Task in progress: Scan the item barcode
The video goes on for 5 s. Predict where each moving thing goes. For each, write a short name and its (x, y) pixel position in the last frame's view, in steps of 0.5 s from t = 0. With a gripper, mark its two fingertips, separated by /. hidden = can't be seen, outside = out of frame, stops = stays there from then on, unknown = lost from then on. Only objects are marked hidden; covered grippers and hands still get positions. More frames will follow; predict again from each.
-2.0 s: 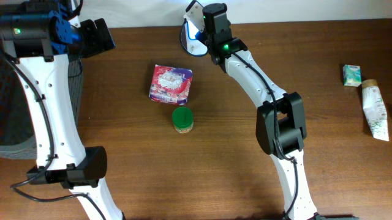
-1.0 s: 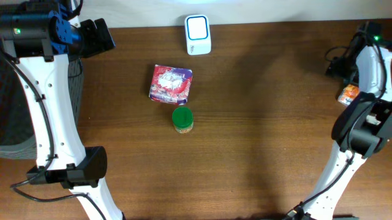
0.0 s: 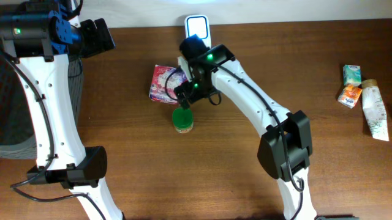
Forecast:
green-lidded jar: (183, 120) (183, 120) (183, 120) (187, 124) (192, 128) (194, 131) (192, 131) (192, 132) (199, 126) (215, 87) (216, 72)
right gripper: (181, 105)/(211, 93) (174, 112)/(206, 106) (167, 119)/(201, 119) (169, 120)/(205, 121) (172, 122)/(209, 124) (174, 122)/(211, 130) (176, 121)/(207, 136) (178, 120)/(203, 137) (189, 118)/(208, 131) (214, 78)/(224, 93) (215, 61)/(222, 81)

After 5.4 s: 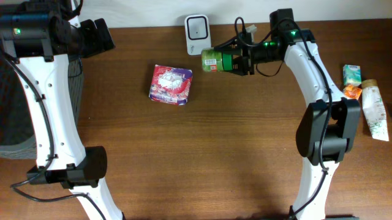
green-lidded jar: (217, 61) (221, 37) hidden hidden (349, 73) (339, 72) (339, 74) stops
red and purple soft pack: (171, 84) (171, 84) (171, 84) (171, 84) (171, 84) (171, 84) (171, 84) (171, 84) (173, 88) (195, 109) (232, 91)
right gripper: (217, 49)/(221, 71) (216, 27)/(219, 45) (205, 18)/(210, 33) (251, 18)/(260, 30) (335, 63)/(350, 70) (334, 63)/(347, 80) (282, 68)/(290, 85) (227, 73)/(229, 89) (182, 80)/(179, 96) (202, 99)/(207, 118) (227, 92)/(235, 101)

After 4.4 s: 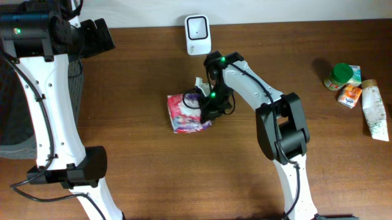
red and purple soft pack: (189, 112) (230, 90) (248, 95) (217, 109) (217, 109) (223, 91) (223, 85) (215, 94) (213, 84) (205, 35) (197, 20)
right gripper: (198, 101)/(203, 120) (225, 90)/(234, 99) (236, 101)/(243, 112) (202, 97)/(229, 93) (226, 101)/(230, 106) (238, 82)/(236, 94) (220, 81)/(230, 86) (189, 101)/(214, 93) (238, 63)/(233, 75) (219, 33)/(216, 42) (206, 28)/(204, 35)

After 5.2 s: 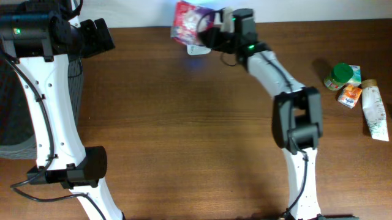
small orange packet: (350, 96) (354, 100) (356, 111) stops
green-lidded jar: (338, 76) (347, 82) (367, 92) stops
red and purple soft pack: (193, 24) (341, 62) (349, 74) (337, 78) (340, 80) stops
small teal packet: (352, 75) hidden hidden hidden (363, 75) stops
right gripper: (203, 32)/(200, 39) (348, 59)/(345, 66) (355, 66)/(353, 74) (349, 65)/(353, 76) (345, 82)/(344, 99) (322, 120)/(318, 141) (299, 156)/(301, 181) (287, 154)/(303, 169) (278, 143)/(309, 144) (273, 135)/(312, 129) (273, 132)/(309, 129)

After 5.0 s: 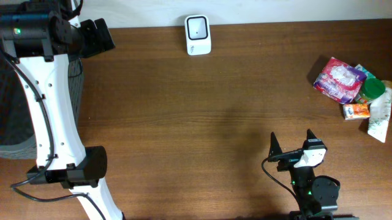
left gripper: (64, 44)/(110, 38) (64, 44)/(110, 38) (64, 44)/(110, 38) (65, 54)/(111, 48) (72, 100)/(116, 93) (80, 119)/(121, 112) (89, 138)/(127, 132) (100, 134)/(137, 136) (97, 138)/(133, 136) stops

